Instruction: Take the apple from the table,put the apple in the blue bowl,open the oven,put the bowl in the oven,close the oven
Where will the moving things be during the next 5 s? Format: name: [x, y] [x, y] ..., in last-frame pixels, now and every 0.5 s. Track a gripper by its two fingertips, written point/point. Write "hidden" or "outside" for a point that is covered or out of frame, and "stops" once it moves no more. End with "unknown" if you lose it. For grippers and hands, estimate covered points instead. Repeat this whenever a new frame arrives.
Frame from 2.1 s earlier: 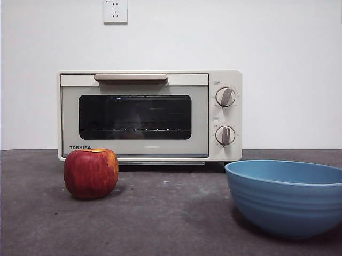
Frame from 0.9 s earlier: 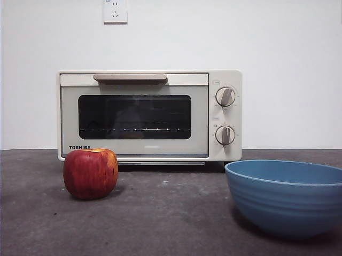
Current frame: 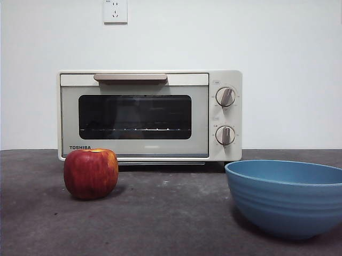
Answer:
red apple: [91, 174] [91, 174] [91, 174] [91, 174] [91, 174] [92, 172] [149, 107] [231, 103] [273, 172] [278, 189] [278, 189]
right gripper: outside [282, 21]/[319, 62] [122, 43]/[166, 75] [62, 129]/[114, 140] [64, 169]/[119, 170] [66, 168]/[115, 165] [123, 101]/[174, 99] [205, 96]/[256, 90] [244, 163]/[294, 156] [246, 139]/[296, 140] [244, 79]/[293, 89]

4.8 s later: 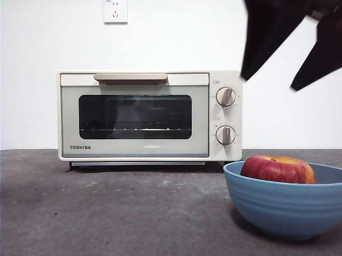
red apple: [278, 189] [278, 189] [278, 189] [278, 189] [278, 189] [278, 189] [278, 189] [277, 189] [222, 128] [171, 99] [154, 102]
blue bowl: [290, 199] [290, 199] [290, 199] [290, 199] [290, 199] [290, 199] [290, 199] [289, 199] [228, 139] [168, 110] [149, 111]
oven door with glass window: [135, 115] [135, 115] [135, 115] [131, 124] [126, 140] [122, 165] stops
left gripper: outside [103, 53]/[105, 50] [113, 65]/[116, 63] [132, 101]/[136, 99] [125, 116]/[130, 113] [93, 46]/[97, 43] [15, 49]/[21, 44] outside outside outside outside
right gripper: [244, 79]/[293, 89] outside outside outside outside [337, 146]/[341, 149] [318, 171]/[341, 176] [324, 190]/[340, 194] [269, 135]/[277, 137] [203, 109]/[206, 112] [177, 113]/[181, 116]

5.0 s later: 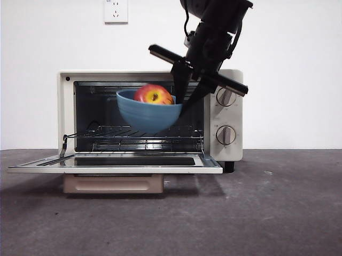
red apple: [153, 102] [159, 102] [158, 109] [157, 113] [158, 113] [158, 113] [158, 113] [158, 113] [158, 113] [161, 111] [162, 105]
blue bowl: [149, 111] [156, 110] [156, 115] [156, 118] [157, 118] [158, 118] [158, 118] [158, 118] [158, 118] [161, 116] [162, 111]
oven door with glass window: [122, 165] [122, 165] [122, 165] [122, 165] [122, 165] [122, 165] [122, 165] [122, 165] [122, 165] [126, 160] [131, 127]
left gripper: outside outside outside outside outside [1, 37]/[6, 33] [9, 77]/[13, 73] [12, 133]/[16, 129] [26, 179]/[30, 175] [38, 181]/[43, 176] [58, 143]/[61, 140]
right gripper: [177, 113]/[180, 116] [181, 112]/[183, 116] [178, 109]/[184, 117] [177, 106]/[186, 115] [181, 101]/[194, 105] [196, 40]/[211, 45] outside outside outside outside outside

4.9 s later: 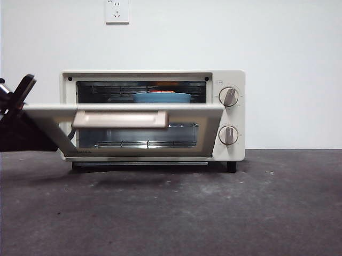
oven door with glass window: [130, 131] [136, 115] stops
left gripper: [56, 150]/[59, 147] [68, 115]/[69, 111] [35, 59]/[39, 55] [15, 25]/[20, 20] outside outside outside outside outside outside outside
right gripper: outside outside outside [247, 10]/[256, 19] [243, 13]/[246, 19] [243, 10]/[246, 15] stops

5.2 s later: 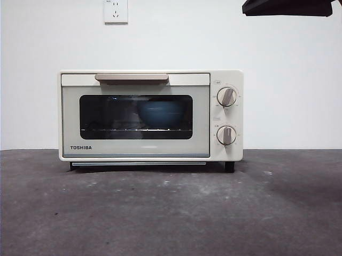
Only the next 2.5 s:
right gripper: [243, 10]/[246, 15] [243, 9]/[247, 15] [265, 2]/[268, 6] outside outside outside

